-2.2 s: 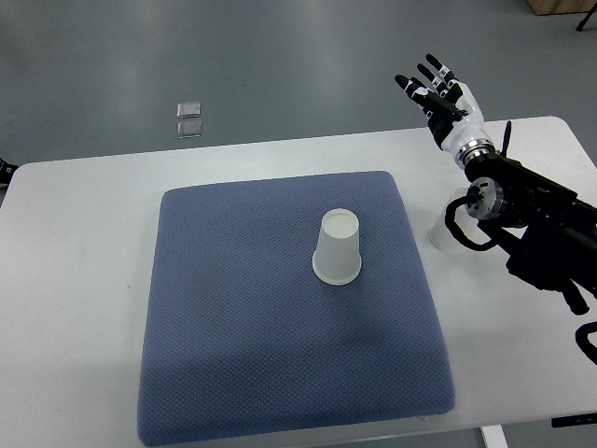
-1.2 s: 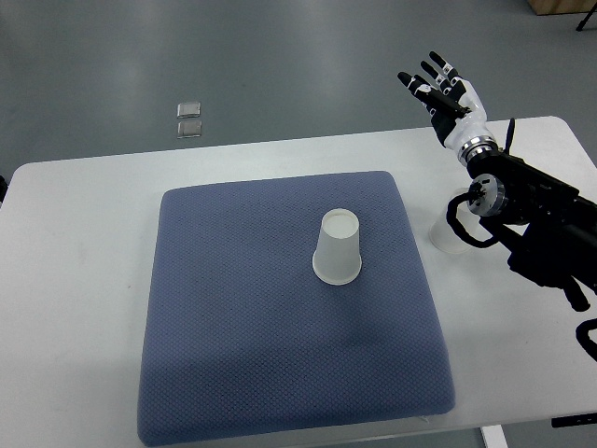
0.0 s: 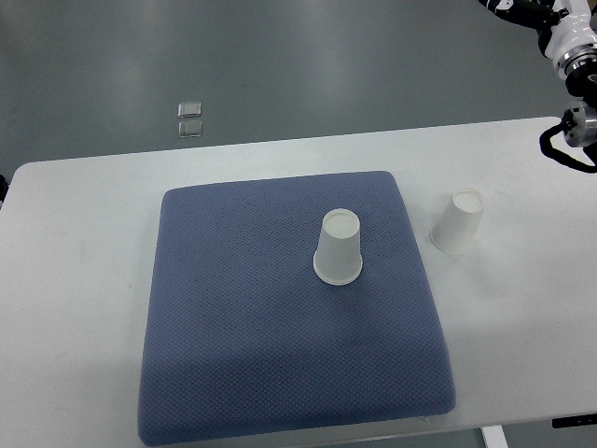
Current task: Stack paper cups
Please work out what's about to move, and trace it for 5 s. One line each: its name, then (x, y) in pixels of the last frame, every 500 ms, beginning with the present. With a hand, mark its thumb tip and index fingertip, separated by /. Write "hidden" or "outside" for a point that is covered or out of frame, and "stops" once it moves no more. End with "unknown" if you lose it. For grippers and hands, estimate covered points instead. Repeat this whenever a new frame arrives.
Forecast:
white paper cup: (456, 222) (456, 222) (456, 222) (456, 222) (456, 222) (456, 222) (457, 223) (458, 225) (453, 219) (423, 186) (393, 153)
right robot hand: outside outside (509, 166)/(454, 109) (497, 205)/(440, 165) (492, 218)/(437, 179) (484, 230)/(431, 193) (475, 234)/(431, 205) (468, 232)/(436, 215) (457, 223)/(436, 214) (430, 189)/(405, 181) (403, 155)/(375, 148)

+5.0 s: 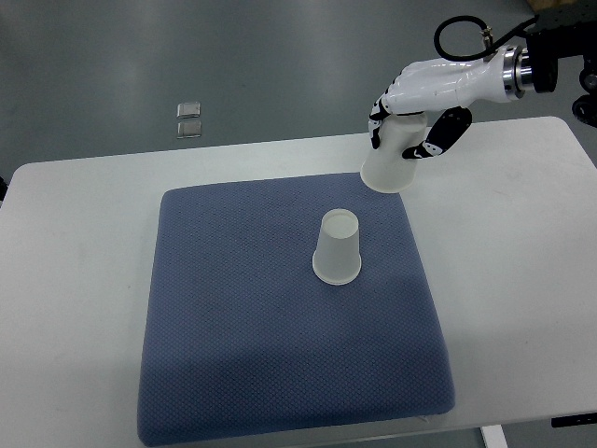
white paper cup: (393, 153) (348, 181) (341, 195) (341, 202) (340, 211) (338, 228) (338, 242) stops
right robot hand: (403, 155)/(375, 147) (359, 182)/(329, 176) (352, 196)/(323, 191) (352, 203)/(324, 198) (355, 209)/(324, 201) (362, 207)/(324, 192) (356, 145)/(318, 121) outside outside (388, 70)/(406, 54) (396, 68)/(414, 54)

